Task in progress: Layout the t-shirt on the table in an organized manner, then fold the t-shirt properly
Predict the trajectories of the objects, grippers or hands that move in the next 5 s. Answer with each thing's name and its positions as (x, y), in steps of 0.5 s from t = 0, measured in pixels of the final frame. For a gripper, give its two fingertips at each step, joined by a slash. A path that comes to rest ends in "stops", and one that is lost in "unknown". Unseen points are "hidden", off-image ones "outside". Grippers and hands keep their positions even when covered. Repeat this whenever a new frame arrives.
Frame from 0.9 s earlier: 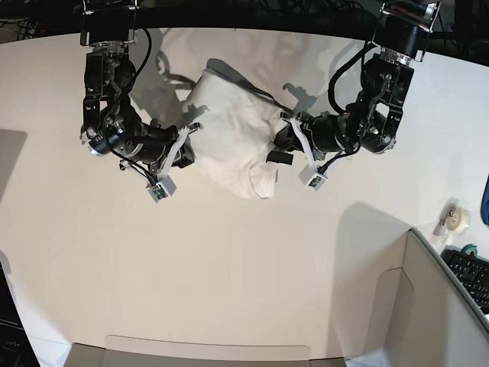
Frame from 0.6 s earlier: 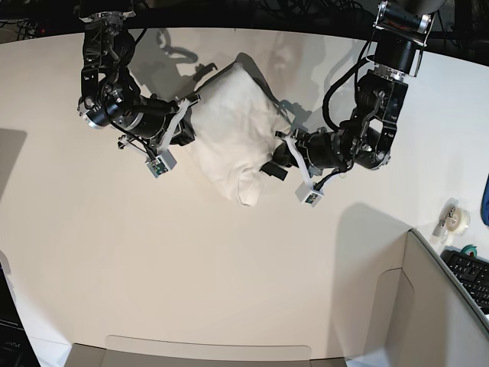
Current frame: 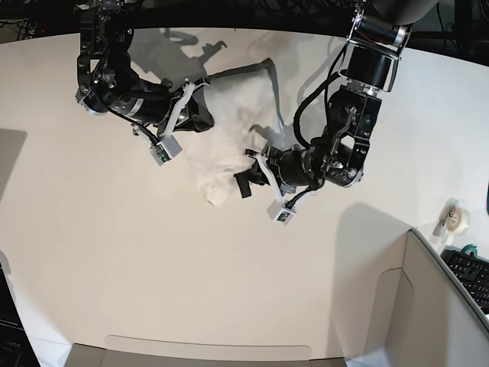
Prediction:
folded white t-shirt: (230, 128) (230, 131) (231, 132) (160, 136) (82, 134) (23, 124) (15, 123) stops
robot's left gripper: (248, 177)/(245, 176) (297, 226)/(294, 225) (334, 192)/(331, 192) (340, 189)/(338, 189) (339, 183)/(337, 183) (338, 181)/(336, 180) (338, 180)/(335, 180) (346, 176)/(344, 175) (360, 110)/(359, 110) (418, 65)/(417, 65) (413, 17)/(413, 17)
robot's right gripper: (211, 118)/(211, 118) (222, 152)/(222, 152) (236, 117)/(235, 117) (191, 119)/(191, 119) (67, 115)/(66, 115) (27, 109)/(27, 109) (4, 142)/(4, 142) (77, 112)/(77, 112) (101, 69)/(101, 70) (112, 21)/(112, 21) outside

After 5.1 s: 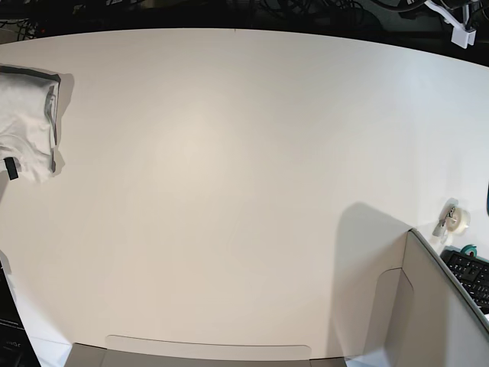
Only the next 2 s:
robot's left gripper: (402, 9)/(402, 9) outside outside outside outside

